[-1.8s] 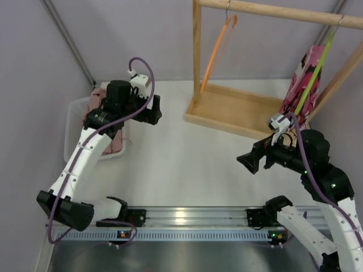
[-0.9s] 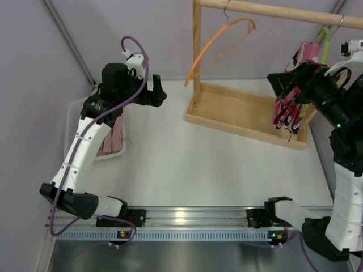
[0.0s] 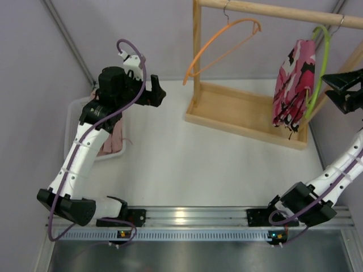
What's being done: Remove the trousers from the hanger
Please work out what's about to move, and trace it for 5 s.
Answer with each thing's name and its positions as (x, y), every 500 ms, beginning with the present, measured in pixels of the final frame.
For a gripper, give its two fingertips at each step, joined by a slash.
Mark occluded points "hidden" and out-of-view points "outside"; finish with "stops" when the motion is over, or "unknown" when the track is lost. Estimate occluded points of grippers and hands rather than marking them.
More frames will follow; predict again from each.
pink camouflage trousers: (294, 86) (300, 88) (297, 95) (299, 92) (296, 86) (294, 84) (279, 90) (260, 104) (259, 103) (256, 105) (260, 93)
green plastic hanger: (318, 70) (313, 71) (308, 67) (307, 65) (302, 62) (297, 64) (287, 81) (271, 99) (270, 97) (270, 97) (274, 88)
robot's left gripper: (144, 88)/(164, 94) (142, 87)/(162, 93) (142, 87)/(163, 93) (142, 87)/(163, 93) (147, 93)/(166, 99) (148, 89)/(167, 97) (155, 106)/(170, 122) (206, 136)/(214, 158) (227, 138)/(237, 158) (234, 126)/(247, 144) (231, 126)/(246, 143)
robot's right gripper: (324, 76)/(326, 91) (311, 67)/(311, 76) (304, 52)/(303, 59) (298, 50)/(298, 51) (296, 50)/(296, 50) (294, 45)/(294, 45) (280, 70)/(280, 70) (261, 93)/(261, 93) (258, 96)/(258, 96) (260, 89)/(260, 89) (263, 83)/(263, 83)

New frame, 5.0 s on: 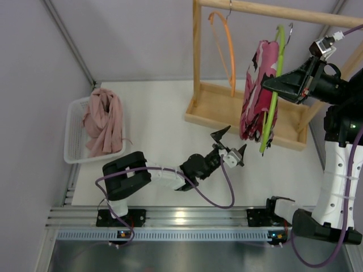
pink camouflage trousers: (260, 93) (258, 95) (258, 97) (258, 100) (257, 101) (256, 104) (254, 112) (252, 115) (246, 121) (240, 129) (241, 115)
green plastic hanger: (275, 88) (273, 91) (273, 91) (272, 94) (272, 94) (270, 97) (267, 103) (265, 107) (260, 114) (256, 122) (259, 125)
robot's left gripper: (231, 126)/(245, 143) (228, 123)/(243, 140) (232, 128)/(247, 146) (232, 125)/(247, 142) (229, 122)/(245, 138) (224, 123)/(239, 138) (225, 119)/(242, 134) (236, 115)/(250, 127) (243, 118)/(247, 122) (243, 114)/(247, 118) (245, 113)/(249, 117)
robot's right gripper: (263, 83)/(263, 83) (263, 84)/(263, 84) (263, 83)/(263, 83) (262, 86)/(262, 86) (261, 88)/(261, 88) (261, 88)/(261, 88) (258, 94)/(258, 94) (255, 99)/(255, 99) (252, 103)/(252, 103) (247, 117)/(247, 117) (249, 120)/(249, 121)

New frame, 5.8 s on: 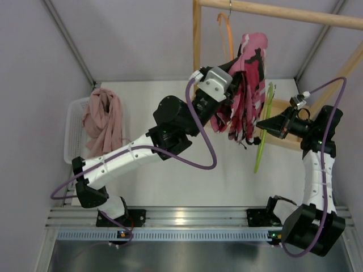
pink camouflage trousers: (244, 91) (179, 105) (105, 129) (50, 147) (74, 141) (88, 135) (90, 131) stops
green plastic hanger: (264, 127) (266, 126) (266, 125) (266, 124) (266, 122) (268, 113) (266, 95) (258, 73) (257, 58) (259, 56) (253, 55)
robot's left gripper: (238, 58)/(245, 62) (184, 12)/(193, 16) (33, 27)/(42, 24) (7, 134)/(14, 128) (45, 112)/(51, 108) (77, 100)/(82, 99) (66, 93)/(89, 86) (60, 78)/(88, 74) (65, 77)/(92, 73) (64, 75)/(91, 71) (63, 73)/(90, 70)
robot's right gripper: (257, 123)/(257, 123) (259, 122)/(259, 122) (259, 121)/(259, 121) (257, 120)/(257, 120) (257, 117)/(257, 117) (259, 111)/(259, 111) (258, 100)/(258, 100) (250, 66)/(250, 66) (241, 47)/(241, 47) (245, 43)/(245, 43) (239, 45)/(241, 56)

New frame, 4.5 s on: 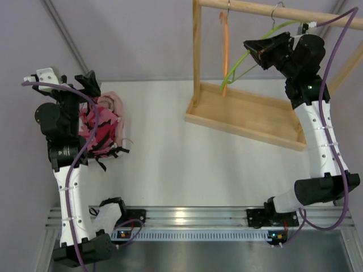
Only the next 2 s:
green plastic hanger: (259, 56) (253, 55) (261, 59) (261, 59) (266, 58)
robot's left gripper: (64, 75)/(91, 71) (63, 73)/(90, 70) (76, 65)/(102, 65) (154, 79)/(173, 87) (172, 104)/(188, 113)
robot's right gripper: (245, 43)/(245, 43) (238, 45)/(240, 57) (249, 62)/(254, 76) (269, 94)/(280, 103) (256, 133)/(272, 132)

